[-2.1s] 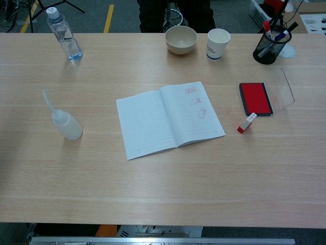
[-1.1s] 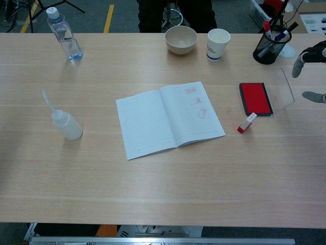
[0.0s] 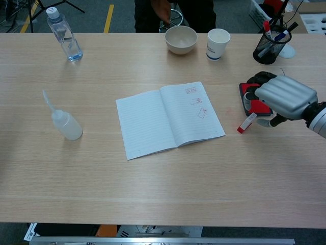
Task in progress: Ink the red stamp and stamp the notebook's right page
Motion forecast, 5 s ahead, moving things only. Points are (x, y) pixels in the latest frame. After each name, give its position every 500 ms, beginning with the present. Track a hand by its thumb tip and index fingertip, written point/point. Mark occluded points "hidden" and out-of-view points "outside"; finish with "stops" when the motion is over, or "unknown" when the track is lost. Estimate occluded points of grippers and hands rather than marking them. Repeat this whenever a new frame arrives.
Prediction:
red and white stamp: (247, 123) (247, 123) (247, 123) (247, 124) (255, 106) (265, 101) (263, 101) (261, 100) (259, 99) (251, 99) (228, 108)
robot hand: (257, 121)/(248, 109) (255, 124)/(247, 112) (252, 124)/(244, 114) (250, 124)/(247, 117) (258, 107)/(256, 101) (267, 101)/(265, 95) (265, 101)/(263, 95) (263, 101)/(261, 94) (261, 100)/(259, 93) (254, 100)/(252, 93) (232, 108)/(229, 102)

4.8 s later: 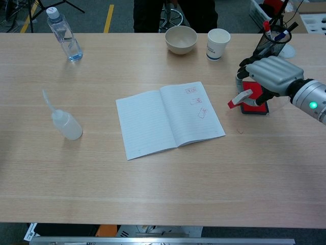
red and white stamp: (240, 99) (210, 121) (207, 124) (206, 126) (207, 125) (206, 125) (210, 124) (230, 118) (242, 117) (241, 120) (239, 119)
robot hand: (243, 100)/(241, 93) (214, 120)/(212, 114) (211, 124)/(208, 118) (208, 126)/(205, 119) (208, 126)/(205, 119) (208, 126)/(204, 119) (211, 125)/(208, 118) (231, 120)/(228, 113) (244, 119)/(241, 112) (243, 121)/(240, 114) (244, 119)/(235, 108)

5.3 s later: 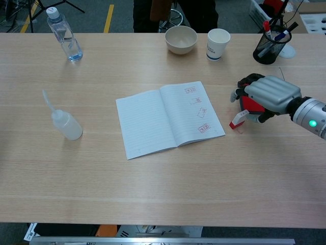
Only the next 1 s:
robot hand: (247, 116)/(232, 101) (289, 90)/(277, 73) outside

